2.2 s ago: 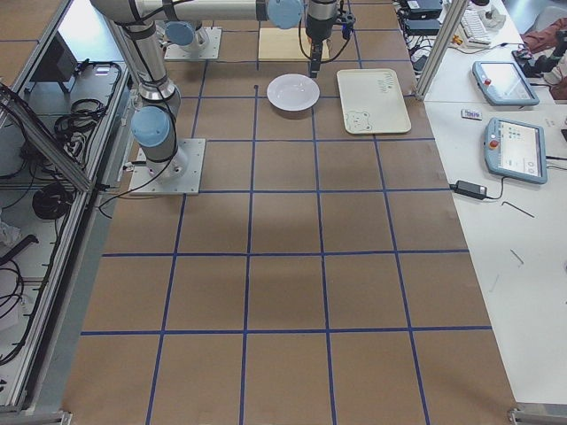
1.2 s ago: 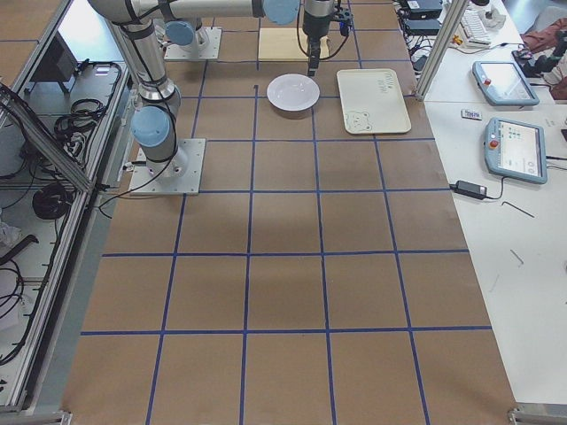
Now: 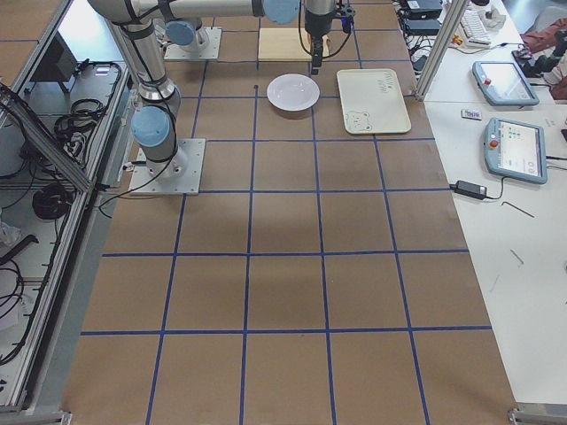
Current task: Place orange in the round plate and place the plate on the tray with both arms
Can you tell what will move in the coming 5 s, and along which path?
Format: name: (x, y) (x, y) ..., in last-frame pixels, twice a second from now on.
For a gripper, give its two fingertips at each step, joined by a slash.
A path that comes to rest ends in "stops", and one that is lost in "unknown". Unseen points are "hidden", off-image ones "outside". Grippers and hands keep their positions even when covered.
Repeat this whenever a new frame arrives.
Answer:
orange: hidden hidden hidden hidden hidden hidden hidden (296, 70) (294, 85) (294, 89) (296, 89)
robot's left gripper: outside outside outside (318, 13)/(319, 25) (316, 23)/(316, 35) (317, 25)/(317, 34) (318, 30)/(317, 39) (298, 58)/(300, 67) (288, 74)/(291, 83) (300, 57)/(307, 68) (310, 10)/(317, 19)

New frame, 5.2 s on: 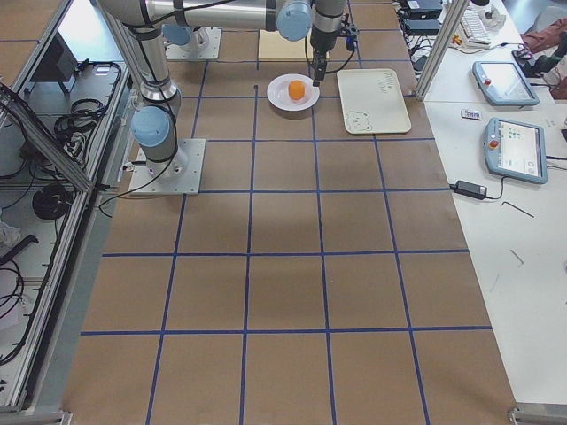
white round plate: (293, 92) (293, 92) (293, 92) (293, 92) (293, 92) (293, 92) (294, 92) (295, 90) (312, 83) (341, 82) (363, 85)
robot's left gripper: outside/(316, 2) outside stops
robot's right gripper: (315, 67)/(315, 85) (318, 76)/(318, 97) (311, 93)/(310, 114) (303, 94)/(301, 115) (299, 97)/(297, 115) (297, 99)/(295, 114) (296, 103)/(295, 111) (297, 105)/(297, 107) (312, 99)/(312, 100) (343, 92)/(343, 94) (367, 100)/(367, 102)

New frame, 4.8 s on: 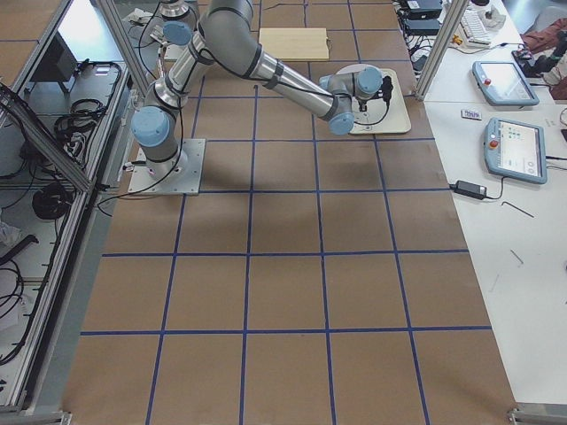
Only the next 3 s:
robot's right gripper: (361, 97)/(361, 99) (369, 103)/(369, 105) (371, 98)/(371, 108) (368, 77)/(366, 99) (338, 60)/(336, 80) (319, 58)/(317, 76) (316, 60)/(313, 77)

